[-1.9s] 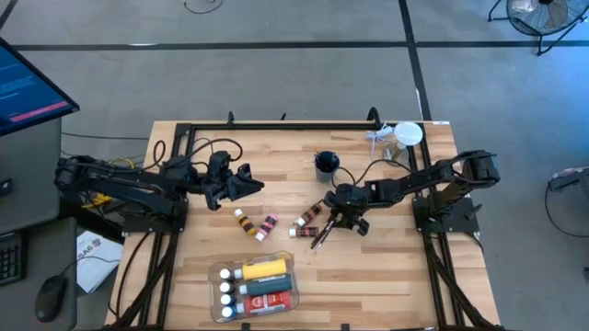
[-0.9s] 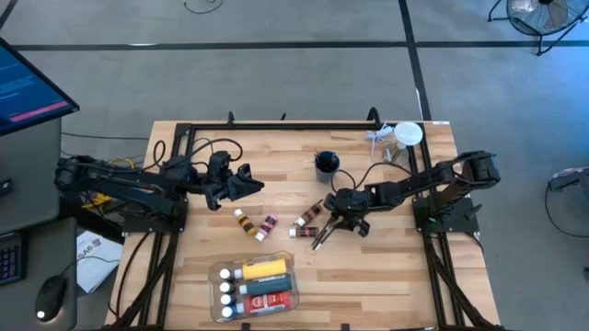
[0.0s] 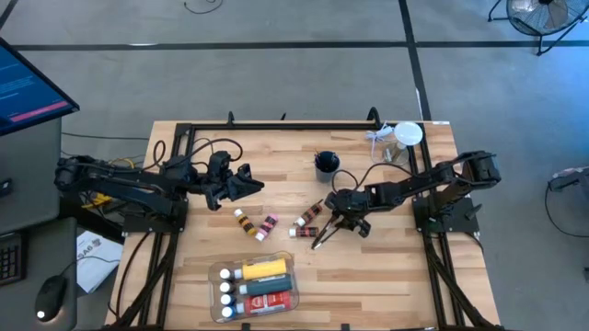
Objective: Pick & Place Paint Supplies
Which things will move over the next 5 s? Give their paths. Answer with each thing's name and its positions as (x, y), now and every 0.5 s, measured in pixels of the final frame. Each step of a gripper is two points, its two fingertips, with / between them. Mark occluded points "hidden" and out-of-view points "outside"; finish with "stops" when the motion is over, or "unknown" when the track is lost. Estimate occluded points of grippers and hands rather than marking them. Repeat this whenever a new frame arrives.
wide black paintbrush: (323, 233) (323, 233) (323, 233) (323, 233) (323, 233) (321, 234) (318, 243) stops
thin dark paintbrush with gold tip: (328, 235) (328, 235) (328, 235) (328, 235) (327, 235) (325, 237) (318, 243) stops
robot's right gripper: (331, 220)/(335, 225) (331, 218)/(335, 222) (332, 219)/(336, 221) (333, 218)/(335, 221) (333, 219)/(335, 221) (326, 219)/(329, 221) (321, 224)/(323, 227) (323, 229)/(326, 231) (327, 230)/(328, 231) stops

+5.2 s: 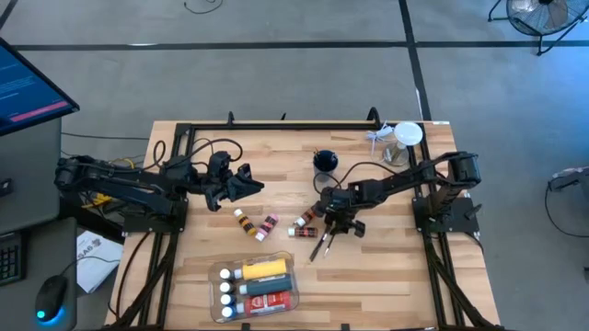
wide black paintbrush: (319, 245) (320, 244) (321, 246) (322, 247) (323, 248) (324, 248) (324, 247) (323, 246) (322, 229) (321, 209) (325, 185)
robot's right gripper: (327, 233)/(331, 235) (329, 232)/(332, 233) (331, 233)/(335, 235) (332, 232)/(335, 234) (334, 233)/(336, 234) (335, 234)/(335, 234) (334, 230)/(334, 230) (332, 230)/(332, 230) (332, 225)/(332, 225) (332, 199)/(332, 199) (338, 170)/(338, 170)

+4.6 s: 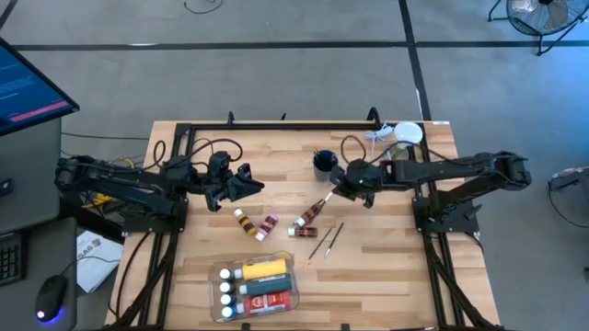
wide black paintbrush: (321, 205) (326, 181) (333, 163) (339, 153) (341, 150) (334, 154) (328, 155) (326, 157) (324, 163) (322, 168) (321, 170)
robot's left gripper: (262, 186)/(262, 187) (263, 187)/(263, 187) (265, 189)/(265, 189) (267, 188)/(267, 188) (275, 194)/(275, 194) stops
robot's right gripper: (333, 192)/(333, 192) (340, 166)/(340, 166) (347, 151)/(347, 151) (352, 143)/(352, 143) (354, 138)/(354, 138) (351, 137)/(351, 137) (337, 144)/(337, 144) (337, 140)/(337, 140) (330, 150)/(330, 150) (323, 162)/(324, 161) (321, 162)/(325, 160)

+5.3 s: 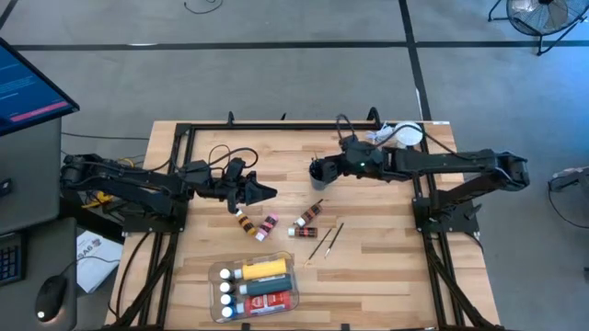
thin dark paintbrush with gold tip: (318, 246) (318, 246) (318, 246) (318, 246) (318, 246) (318, 246) (330, 240) (346, 232) (362, 224) hidden (373, 193)
robot's right gripper: (320, 160)/(325, 158) (319, 189)/(322, 187) (329, 229)/(331, 225) (338, 263)/(344, 262) (308, 262)/(313, 263) (303, 255)/(307, 256) (310, 256)/(312, 256) (329, 249)/(329, 249) (346, 222)/(346, 222) (362, 200)/(362, 200) (378, 180)/(379, 180)

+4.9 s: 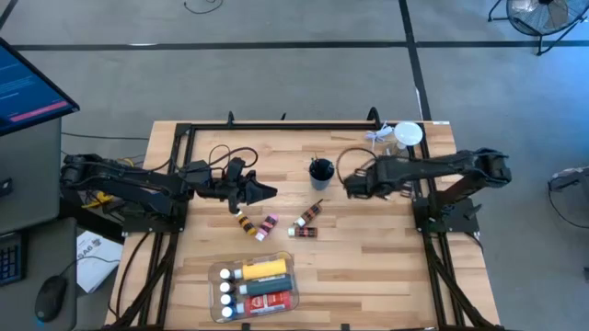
thin dark paintbrush with gold tip: (373, 193) (371, 192) (371, 192) (371, 195) (368, 200) (366, 206) (362, 211) (357, 215) stops
thin green paintbrush with silver tip: hidden (375, 190) (375, 191) (375, 193) (373, 197) (371, 201) (370, 204) hidden hidden (369, 204) (369, 204)
robot's left gripper: (276, 192)/(276, 192) (275, 194)/(275, 194) (274, 193)/(274, 193) (274, 193)/(274, 193) (274, 193)/(274, 193) (274, 193)/(274, 193) (274, 193)/(274, 193) (274, 193)/(274, 193) (275, 185)/(275, 185) (275, 170)/(275, 170) (274, 166)/(274, 167)
robot's right gripper: (384, 181)/(384, 181) (384, 180)/(384, 180) (382, 183)/(382, 183) (384, 186)/(384, 186) (382, 197)/(382, 197) (377, 202)/(377, 202) (375, 209)/(375, 209) (371, 207)/(371, 207) (368, 212)/(368, 212) (363, 220)/(363, 220) (362, 225)/(362, 225)

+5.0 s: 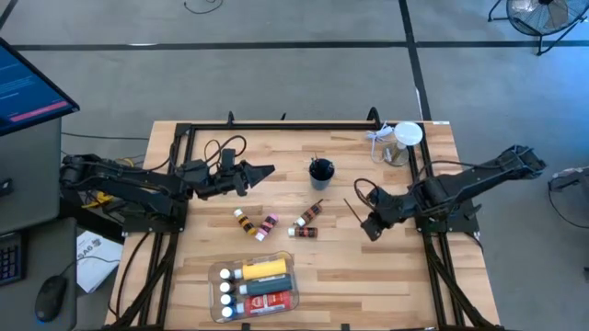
robot's left gripper: (274, 166)/(274, 167) (274, 169)/(274, 169) (274, 176)/(274, 176) (269, 191)/(269, 191) (262, 193)/(262, 193) (264, 189)/(264, 189) stops
robot's right gripper: (362, 225)/(362, 225) (327, 201)/(327, 201) (316, 174)/(316, 174) (309, 163)/(305, 163) (325, 227)/(324, 224) (313, 237)/(313, 233) (304, 237)/(304, 232) (305, 237)/(305, 232) (304, 235)/(304, 229) stops

